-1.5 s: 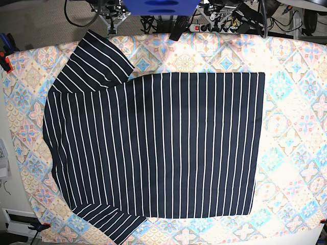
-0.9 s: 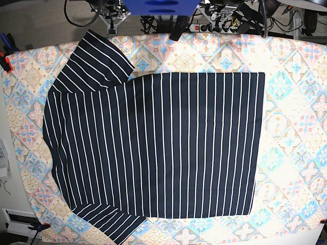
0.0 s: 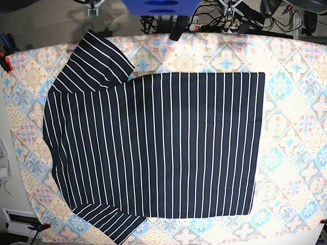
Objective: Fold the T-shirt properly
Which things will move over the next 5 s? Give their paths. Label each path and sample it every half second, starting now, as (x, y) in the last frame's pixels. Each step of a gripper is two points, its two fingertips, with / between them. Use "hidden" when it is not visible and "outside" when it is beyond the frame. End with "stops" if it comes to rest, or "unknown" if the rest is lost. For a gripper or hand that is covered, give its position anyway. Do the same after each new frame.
robot's left gripper: outside outside (238, 13)/(238, 13) (240, 36)/(240, 36) (253, 61)/(253, 61) (259, 69)/(251, 76) (254, 70)/(248, 80) (249, 76)/(249, 76) (250, 71)/(250, 72) stops
robot's right gripper: outside outside (68, 6)/(68, 6) (64, 23)/(64, 23) (63, 34)/(63, 34) (63, 39)/(62, 39) (63, 39)/(62, 40) (63, 39)/(63, 39) (73, 47)/(66, 47) (79, 56)/(69, 56) (81, 52)/(69, 52)

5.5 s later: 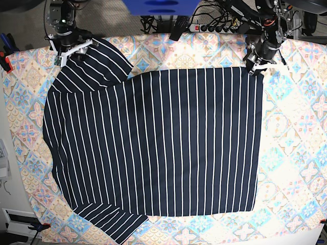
navy striped T-shirt: (149, 139) (149, 136) (149, 120) (150, 111) (150, 124) (151, 132) (151, 137) (152, 138) stops
robot's left gripper: (250, 72)/(250, 72) (250, 68)/(250, 69) (255, 51)/(254, 51) (254, 35)/(254, 36) (268, 66)/(267, 66) (271, 104)/(271, 104) (267, 116)/(267, 116) (267, 119)/(263, 123) (266, 96)/(257, 105) (261, 86)/(252, 95) (259, 88)/(252, 97)
robot's right gripper: (85, 51)/(72, 49) (78, 46)/(77, 46) (62, 32)/(62, 32) (60, 27)/(60, 27) (54, 59)/(53, 59) (53, 90)/(53, 89) (64, 108)/(64, 108) (69, 114)/(67, 113) (63, 102)/(56, 100) (66, 90)/(55, 86) (67, 90)/(56, 86)

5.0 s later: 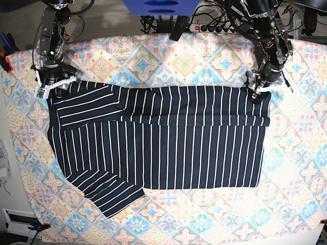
navy striped T-shirt: (152, 140) (152, 140) (152, 140) (152, 140) (152, 135) (151, 123) (152, 104) (151, 97) (148, 95) (143, 93) (143, 93)
robot's left gripper: (259, 88)/(252, 97) (254, 93)/(252, 95) (254, 93)/(252, 95) (254, 93)/(252, 95) (254, 92)/(252, 95) (253, 78)/(253, 78) (258, 51)/(258, 51) (258, 44)/(258, 44) (257, 40)/(252, 44) (255, 36)/(250, 40) (258, 32)/(242, 43)
robot's right gripper: (67, 90)/(56, 86) (69, 82)/(59, 78) (68, 75)/(58, 68) (70, 80)/(60, 69) (69, 86)/(64, 80) (61, 67)/(61, 67) (56, 51)/(56, 51) (56, 45)/(56, 44) (48, 44)/(46, 42) (53, 44)/(49, 40) (56, 47)/(49, 40)

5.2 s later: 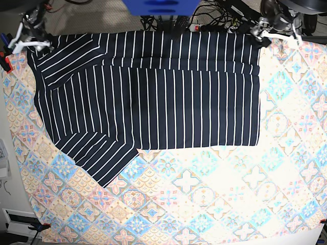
navy striped T-shirt: (143, 93) (143, 93) (143, 93) (143, 93) (143, 93) (143, 93) (143, 93) (153, 92) stops
robot's left gripper: (266, 30)/(252, 43) (274, 52)/(259, 64) (277, 85)/(259, 96) (270, 118)/(252, 129) (266, 119)/(249, 132) (254, 128)/(244, 134) (249, 128)/(247, 129) (263, 123)/(262, 124) (269, 122)/(268, 122) stops
robot's right gripper: (49, 47)/(42, 39) (39, 72)/(31, 63) (41, 93)/(33, 84) (59, 116)/(48, 109) (62, 111)/(52, 104) (62, 109)/(52, 103) (62, 109)/(52, 103) (62, 127)/(50, 122) (71, 145)/(59, 143) (69, 142)/(52, 139) (73, 135)/(64, 134)

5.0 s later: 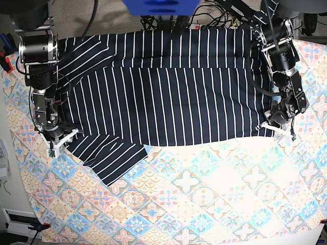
navy striped T-shirt: (155, 92) (153, 87) (151, 82) (147, 77) (143, 70) (144, 70) (144, 70) (144, 70) (144, 69) (145, 67) (148, 63)
robot's left gripper: (268, 122)/(268, 123) (269, 122)/(268, 122) (275, 122)/(274, 122) (271, 85)/(270, 86) (268, 62)/(267, 62) (265, 64)/(254, 65) (265, 64)/(254, 65) (265, 64)/(254, 66) (265, 65)/(254, 66) (265, 66)/(254, 67) (265, 68)/(254, 69)
robot's right gripper: (73, 135)/(64, 134) (73, 134)/(73, 134) (54, 125)/(53, 125) (51, 105)/(50, 105) (47, 99)/(46, 99) (37, 106)/(28, 105) (69, 127)/(59, 128) (87, 119)/(77, 121) (87, 121)/(87, 121) (62, 107)/(62, 107) (55, 72)/(55, 72)

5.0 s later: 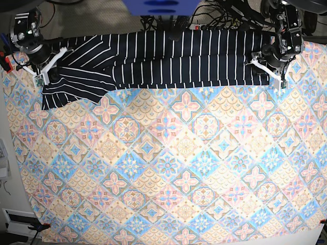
navy striped T-shirt: (148, 63) (148, 63) (148, 63) (148, 63) (150, 63) (157, 62) (161, 63) (165, 63) (168, 64) stops
robot's left gripper: (265, 68)/(254, 69) (265, 69)/(254, 70) (275, 61)/(254, 66) (270, 61)/(248, 64) (257, 61)/(250, 62) (279, 70)/(275, 72) (278, 80)/(273, 81) (297, 67)/(284, 71) (296, 63)/(278, 67) (284, 63)/(267, 66) (272, 64)/(268, 65)
robot's right gripper: (55, 72)/(55, 72) (41, 66)/(33, 66) (77, 69)/(69, 70) (80, 73)/(72, 74) stops

